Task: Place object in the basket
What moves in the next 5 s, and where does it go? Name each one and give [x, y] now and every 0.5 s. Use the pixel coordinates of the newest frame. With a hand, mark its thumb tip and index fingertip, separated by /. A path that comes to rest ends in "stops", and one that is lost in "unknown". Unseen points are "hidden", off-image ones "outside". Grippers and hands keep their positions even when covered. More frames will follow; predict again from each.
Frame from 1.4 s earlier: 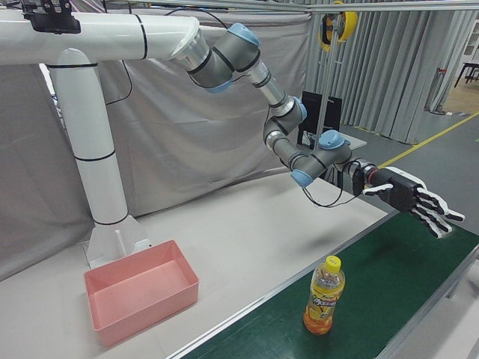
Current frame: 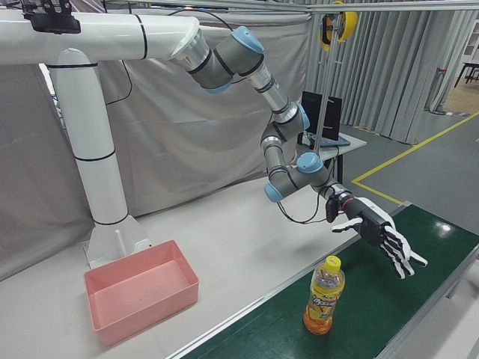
yellow-capped drink bottle: [324, 296] [324, 296] [324, 296] [324, 296] [324, 296] [324, 297] [324, 296] [309, 279] [295, 261] [230, 255] [189, 259]
five-fingered robot hand: [332, 230]/[407, 259] [320, 241]/[395, 274] [307, 251]/[383, 289] [293, 261]/[367, 303] [284, 270]/[353, 313] [285, 276]/[348, 317] [286, 282]/[341, 320] [281, 272]/[319, 297] [276, 261]/[297, 273] [209, 254]/[225, 269] [173, 253]/[182, 277]

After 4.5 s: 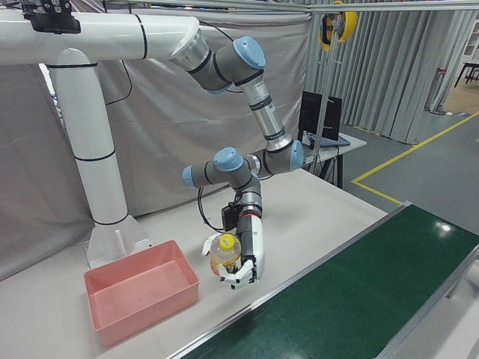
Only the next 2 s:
yellow-capped drink bottle: [225, 255] [186, 259] [146, 264] [143, 268] [143, 273]
five-fingered robot hand: [204, 254]/[219, 268] [171, 252]/[179, 277] [138, 251]/[138, 286] [135, 246]/[137, 292] [135, 239]/[140, 298]

